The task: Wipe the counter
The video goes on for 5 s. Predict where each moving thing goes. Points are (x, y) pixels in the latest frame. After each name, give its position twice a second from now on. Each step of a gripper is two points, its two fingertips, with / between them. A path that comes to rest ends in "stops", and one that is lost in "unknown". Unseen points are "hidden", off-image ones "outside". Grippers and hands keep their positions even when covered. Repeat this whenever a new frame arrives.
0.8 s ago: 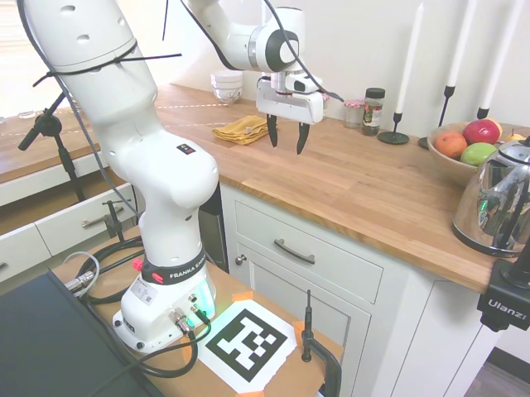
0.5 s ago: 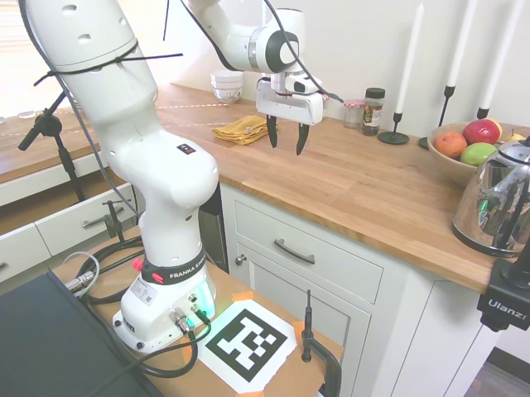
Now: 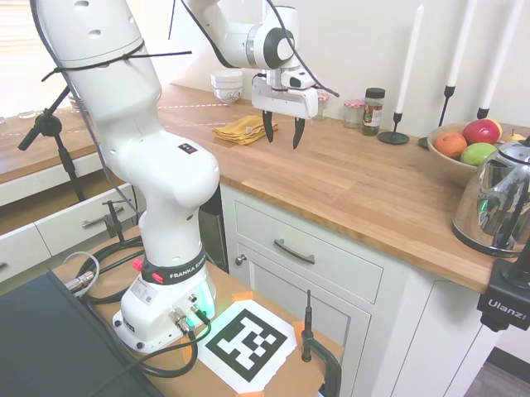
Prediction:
yellow cloth: (245, 130) (245, 130) (245, 130) (245, 130) (245, 130) (245, 130) (246, 130) (247, 130) (249, 130) (254, 130) (269, 134)
gripper: (294, 143)/(272, 137) (283, 127)/(261, 123) (265, 120)/(244, 118) (257, 121)/(237, 119) (250, 118)/(231, 117) (255, 127)/(236, 126) (257, 128)/(237, 127) (256, 128)/(238, 127) (254, 129)/(244, 128) (252, 129)/(250, 129) (266, 132)/(265, 132)

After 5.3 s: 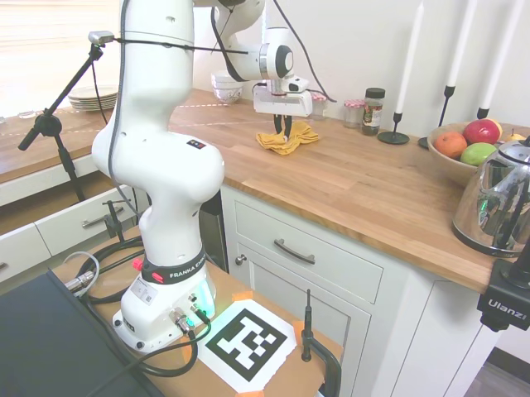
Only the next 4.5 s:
yellow cloth: (287, 138) (321, 149) (325, 150) (328, 151) (332, 151) (287, 141) (261, 134) (256, 133) stops
gripper: (286, 137)/(285, 137) (319, 147)/(318, 147) (347, 155)/(345, 155) (356, 157)/(355, 157) (329, 151)/(328, 150) (280, 139)/(278, 139) (257, 134)/(256, 134) (253, 132)/(251, 132) (256, 132)/(249, 132) (260, 132)/(246, 131)

